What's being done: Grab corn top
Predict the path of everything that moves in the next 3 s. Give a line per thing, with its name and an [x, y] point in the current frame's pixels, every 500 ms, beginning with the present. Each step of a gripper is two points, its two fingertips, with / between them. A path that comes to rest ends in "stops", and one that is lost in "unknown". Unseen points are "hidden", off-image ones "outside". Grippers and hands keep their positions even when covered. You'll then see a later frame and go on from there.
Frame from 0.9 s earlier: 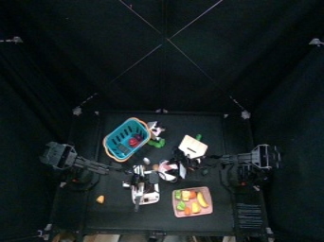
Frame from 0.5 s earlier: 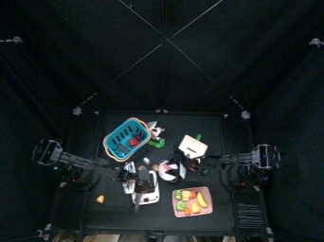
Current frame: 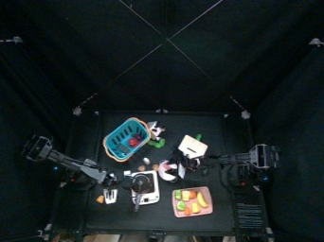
robot's left gripper: [119, 190]/[118, 202] [103, 192]/[107, 203] [101, 196]/[107, 205] [98, 196]/[105, 205] [100, 196]/[107, 205] stops

